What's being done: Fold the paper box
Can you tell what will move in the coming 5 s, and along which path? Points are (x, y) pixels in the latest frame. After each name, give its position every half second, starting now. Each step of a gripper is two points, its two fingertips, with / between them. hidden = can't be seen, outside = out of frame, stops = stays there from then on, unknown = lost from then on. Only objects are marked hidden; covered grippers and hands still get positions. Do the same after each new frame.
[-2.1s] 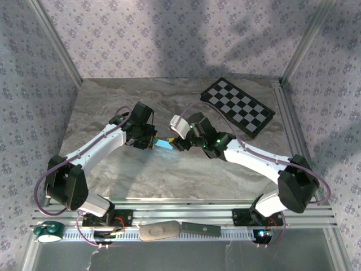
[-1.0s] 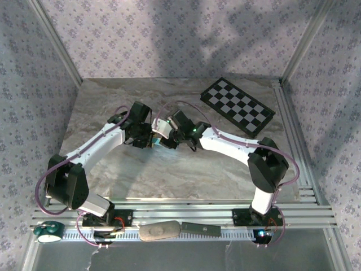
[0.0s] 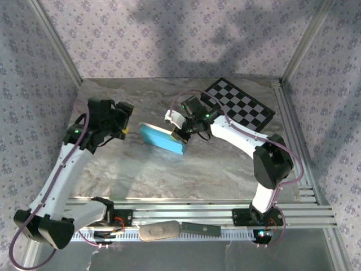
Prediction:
light blue paper box: (163, 139) (166, 142) (169, 146) (169, 147) (169, 147) (169, 147) (169, 147) (168, 148) (167, 153) (165, 156) (165, 156)
robot's left gripper: (128, 127)/(133, 110) (140, 129)/(148, 128) (138, 121)/(146, 122) (143, 127)/(149, 129) (145, 130)/(152, 132) (148, 131)/(149, 132) (147, 132)/(147, 132) (146, 134)/(146, 134) (145, 137)/(145, 137) (142, 142)/(142, 142) (142, 143)/(142, 143)
robot's right gripper: (172, 135)/(173, 135) (180, 140)/(180, 140) (180, 140)/(180, 140) (180, 140)/(180, 140) (180, 140)/(180, 140) (180, 140)/(180, 140) (179, 139)/(179, 139) (178, 140)/(178, 140) (178, 141)/(178, 141) (173, 140)/(175, 136) (175, 134)/(183, 134)

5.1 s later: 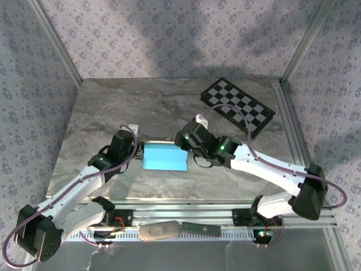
light blue paper box: (165, 156) (164, 155) (164, 154) (163, 152) (163, 151) (165, 152) (166, 148) (166, 148) (167, 146) (167, 144) (167, 141)
robot's left gripper: (141, 143)/(141, 143) (140, 143)/(140, 143) (140, 144)/(140, 144) (139, 145)/(139, 145) (139, 146)/(139, 146) (141, 148)/(141, 148) (143, 149)/(143, 149) (145, 150)/(145, 150) (146, 148)/(146, 148) (141, 147)/(152, 150) (129, 138)/(139, 131)
robot's right gripper: (179, 137)/(186, 139) (166, 141)/(175, 157) (161, 142)/(167, 159) (160, 141)/(165, 155) (161, 142)/(165, 152) (162, 139)/(167, 152) (163, 140)/(166, 149) (163, 137)/(167, 149) (161, 139)/(165, 149) (161, 138)/(165, 147) (161, 136)/(164, 145)

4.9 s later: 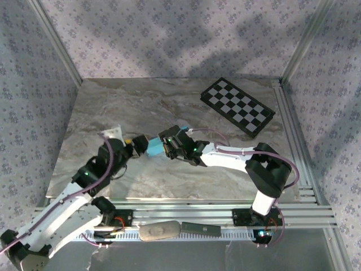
light blue paper box: (167, 142) (166, 138) (167, 136) (167, 135) (167, 135) (167, 134) (166, 133) (165, 132) stops
robot's left gripper: (131, 141)/(144, 137) (142, 141)/(147, 133) (143, 138)/(145, 134) (144, 139)/(145, 136) (145, 140)/(146, 137) (144, 138)/(146, 136) (144, 136)/(144, 135) (141, 139)/(143, 136) (135, 140)/(142, 130) (141, 139)/(145, 126) (141, 142)/(143, 127)
robot's right gripper: (161, 136)/(164, 145) (161, 133)/(164, 142) (161, 131)/(164, 140) (161, 131)/(163, 140) (161, 131)/(163, 139) (160, 129)/(163, 138) (160, 128)/(162, 136) (158, 127)/(161, 135) (159, 126)/(162, 134) (158, 126)/(161, 134) (161, 122)/(163, 130)

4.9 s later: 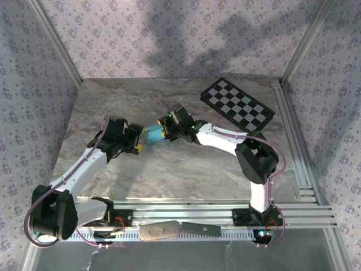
robot's left gripper: (141, 145)/(144, 131) (147, 142)/(147, 124) (155, 141)/(153, 125) (156, 139)/(155, 125) (156, 138)/(155, 129) (156, 136)/(155, 129) (155, 137)/(153, 130) (152, 138)/(151, 131) (151, 138)/(151, 132) (151, 137)/(150, 131) (151, 135)/(150, 129)
robot's right gripper: (160, 123)/(163, 131) (162, 121)/(164, 129) (161, 121)/(163, 129) (161, 121)/(163, 128) (160, 121)/(162, 129) (161, 120)/(164, 131) (182, 105)/(189, 114) (198, 123)/(207, 119) (193, 125)/(200, 117) (191, 125)/(195, 117) (191, 128)/(194, 119)

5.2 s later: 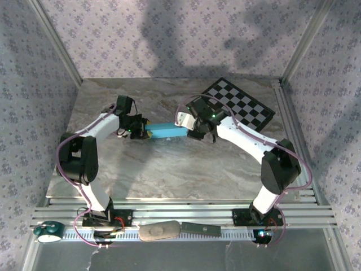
robot's right gripper: (192, 133)/(195, 123) (194, 132)/(196, 121) (190, 122)/(190, 117) (190, 124)/(190, 120) (189, 122)/(189, 122) (189, 122)/(189, 122) (188, 122)/(188, 122) (187, 122)/(187, 122) stops

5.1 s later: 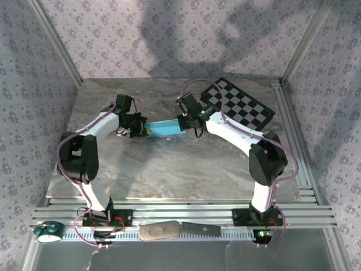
light blue paper box: (164, 128) (163, 126) (162, 125) (163, 124) (164, 124) (164, 123) (165, 122) (164, 122) (163, 121) (161, 120) (159, 119)
robot's left gripper: (150, 133)/(150, 128) (149, 131)/(149, 126) (148, 130)/(148, 125) (149, 129)/(149, 124) (150, 128)/(150, 123) (150, 127)/(150, 122) (150, 127)/(150, 122) (150, 127)/(150, 122) (149, 126)/(149, 121) (147, 124)/(147, 119) (146, 123)/(146, 119)
robot's right gripper: (185, 121)/(185, 121) (183, 119)/(183, 119) (181, 120)/(183, 119) (175, 126)/(184, 122) (173, 123)/(182, 120) (181, 104)/(187, 104) (183, 109)/(186, 109) (183, 113)/(183, 113) (182, 112)/(182, 112) (180, 113)/(180, 113) (179, 113)/(180, 113)

